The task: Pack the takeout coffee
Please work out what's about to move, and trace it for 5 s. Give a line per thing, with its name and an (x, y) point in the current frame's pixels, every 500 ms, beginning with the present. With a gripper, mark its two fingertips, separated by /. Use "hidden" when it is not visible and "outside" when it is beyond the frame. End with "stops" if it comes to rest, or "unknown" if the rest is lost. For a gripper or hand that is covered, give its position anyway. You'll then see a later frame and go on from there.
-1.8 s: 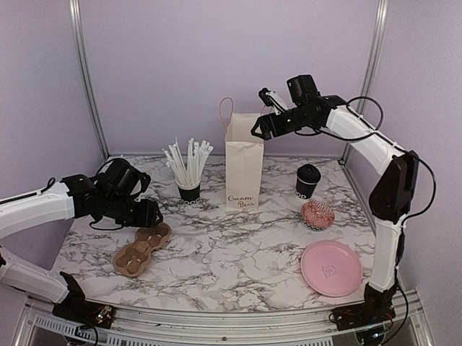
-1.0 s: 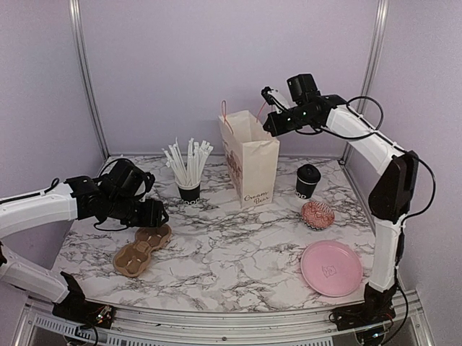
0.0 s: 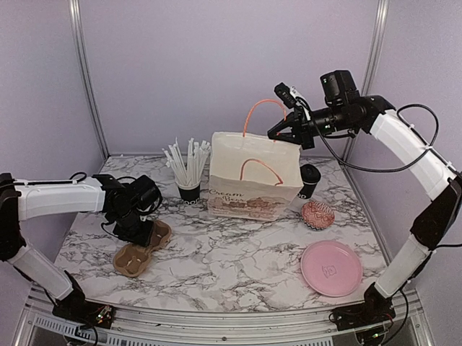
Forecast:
white paper bag with orange handles: (254, 177) (254, 187) (254, 192) (251, 201) (237, 219) (231, 229) (230, 232) (231, 231) (228, 233) (223, 232) (221, 234)
brown cardboard cup carrier: (142, 249) (143, 249) (137, 198) (135, 147) (186, 134) (223, 150) (233, 165) (231, 176) (222, 194) (222, 215) (222, 229)
robot's left gripper: (136, 240)/(148, 244) (138, 245)/(149, 248) (138, 238)/(147, 241) (121, 140)/(128, 140) (189, 133)/(192, 137) (214, 141)/(216, 147) (227, 168)/(231, 175) (224, 173)/(228, 180) (215, 193)/(219, 200) (218, 215)/(223, 223) (219, 234)/(224, 243)
robot's right gripper: (268, 136)/(269, 135) (268, 143)/(268, 142) (267, 145)/(267, 145) (261, 165)/(260, 164) (243, 181)/(243, 181) (241, 180)/(241, 180) (241, 179)/(236, 175) (271, 155)/(266, 149) (290, 157)/(286, 153) (290, 166)/(286, 161) (292, 173)/(287, 167)

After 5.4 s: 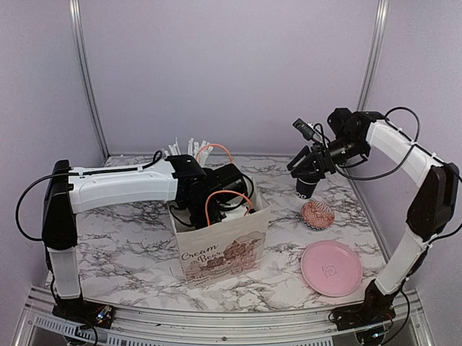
robot's left gripper: (216, 240)/(224, 253) (217, 215)/(229, 235) (215, 189)/(228, 210) (207, 183)/(220, 205) (197, 189)/(209, 211) (192, 188)/(206, 209) (192, 190)/(206, 212) (192, 190)/(206, 212) (192, 190)/(206, 212) (192, 194)/(205, 216) (184, 177)/(199, 200)
robot's right gripper: (292, 175)/(288, 169) (292, 174)/(294, 166) (298, 172)/(310, 164) (302, 168)/(315, 160) (302, 170)/(315, 162) (302, 170)/(316, 163) (301, 172)/(315, 165) (302, 172)/(315, 165) (304, 174)/(316, 167) (302, 176)/(314, 169) (301, 178)/(312, 169)

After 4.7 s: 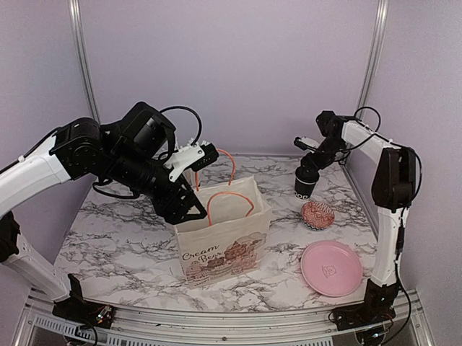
white paper bag with orange handles: (221, 232) (221, 232) (221, 232) (222, 229) (226, 225) (227, 225) (228, 225) (230, 228) (236, 243) (242, 258) (247, 269)
brown cardboard cup carrier: hidden hidden hidden hidden hidden hidden hidden hidden (232, 249) (236, 253) (239, 258)
black lidded coffee cup: (305, 182) (295, 166) (286, 141) (268, 154) (246, 184) (239, 193) (235, 194) (236, 208) (251, 241) (260, 254) (264, 258)
robot's left gripper: (192, 194)/(205, 216) (168, 162)/(186, 184) (189, 181)/(200, 193) (207, 187)/(207, 187) (214, 183)/(214, 183) (215, 180)/(215, 181) (204, 166)/(217, 182) (170, 148)/(189, 166) (180, 158)/(200, 172) (202, 183)/(219, 196) (212, 201)/(226, 213)
robot's right gripper: (302, 176)/(313, 169) (295, 162)/(305, 151) (309, 130)/(313, 112) (285, 158)/(279, 134) (255, 193)/(248, 166) (268, 205)/(258, 175) (243, 197)/(238, 171) (241, 220)/(230, 192) (270, 252)/(255, 223) (276, 260)/(263, 231) (279, 270)/(265, 243)

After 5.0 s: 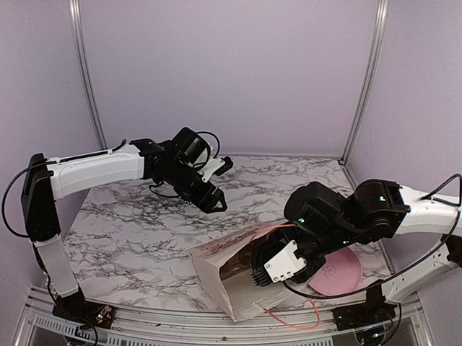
white paper bag with orange handles: (247, 269) (247, 265) (249, 268) (249, 264) (250, 264) (242, 257) (235, 256) (229, 255) (227, 253) (233, 237) (238, 205)
brown cardboard cup carrier: (240, 258) (237, 256) (238, 259) (238, 259) hidden (231, 259) hidden hidden hidden hidden (230, 211)
black lidded coffee cup: (264, 258) (263, 252) (261, 259) (258, 258) (256, 254) (251, 252) (242, 255) (235, 258) (234, 255) (242, 234) (244, 203)
robot's left gripper: (211, 198)/(225, 210) (218, 217)/(230, 228) (223, 222)/(234, 233) (224, 226)/(235, 236) (224, 225)/(234, 236) (201, 196)/(214, 205) (189, 180)/(203, 188) (187, 178)/(201, 187) (186, 177)/(200, 185) (179, 166)/(195, 175) (174, 164)/(190, 173)
robot's right gripper: (281, 272)/(266, 245) (274, 263)/(264, 237) (271, 265)/(261, 240) (268, 261)/(260, 235) (264, 261)/(255, 235) (253, 258)/(243, 232) (247, 256)/(235, 233) (241, 260)/(229, 238) (241, 259)/(229, 237) (251, 253)/(238, 223) (242, 228)/(232, 197)

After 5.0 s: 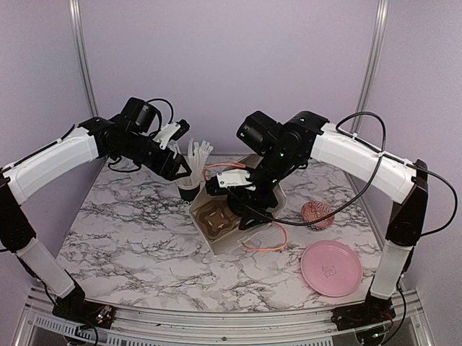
white paper bag with orange handles: (238, 205) (243, 201) (244, 203) (246, 207) (245, 218) (239, 237) (234, 255) (239, 230) (244, 206) (243, 203) (243, 202)
brown cardboard cup carrier: (230, 211) (237, 218) (238, 220) (240, 223) (241, 232) (239, 252) (237, 271) (239, 254) hidden hidden hidden
black lidded coffee cup: (244, 203) (253, 215) (255, 216) (257, 218) (259, 230) (256, 252) (253, 275) (254, 257) hidden hidden hidden
robot's left gripper: (174, 164)/(190, 173) (181, 156)/(194, 168) (207, 163)/(217, 172) (221, 170)/(221, 170) (227, 191)/(227, 191) (225, 225)/(225, 226) (218, 233)/(218, 233) (224, 190)/(224, 190) (206, 147)/(224, 161) (159, 128)/(176, 133) (173, 150)/(186, 152)
robot's right gripper: (242, 228)/(232, 197) (240, 225)/(232, 194) (240, 222)/(232, 192) (247, 210)/(236, 177) (297, 144)/(297, 108) (293, 156)/(294, 124) (292, 159)/(292, 128) (292, 160)/(292, 129) (295, 163)/(295, 131) (305, 154)/(307, 128) (305, 163)/(308, 142)

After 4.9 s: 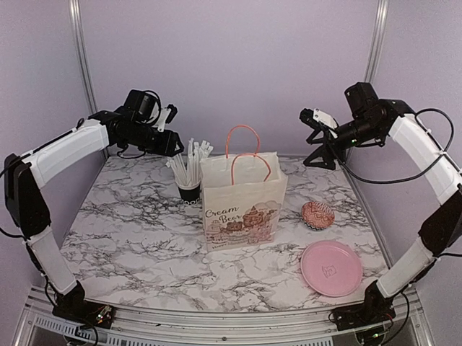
white paper-wrapped straw: (183, 167) (183, 167) (183, 167) (183, 167) (185, 170) (187, 169) (190, 143) (183, 116) (201, 146) (217, 179) hidden
robot's left gripper: (170, 148)/(183, 149) (181, 151)/(191, 152) (185, 150)/(192, 151) (186, 152)/(194, 154) (189, 156)/(194, 157) (185, 152)/(187, 152) (181, 122)/(181, 122) (145, 65)/(145, 65) (184, 122)/(184, 122) (222, 161)/(230, 170) (186, 133)/(209, 153)
robot's right gripper: (305, 163)/(308, 142) (305, 159)/(309, 137) (304, 159)/(308, 137) (303, 161)/(308, 140) (303, 162)/(307, 141) (302, 163)/(307, 142) (302, 163)/(307, 141) (297, 159)/(302, 139) (293, 151)/(300, 134) (292, 151)/(299, 134) (301, 144)/(314, 130)

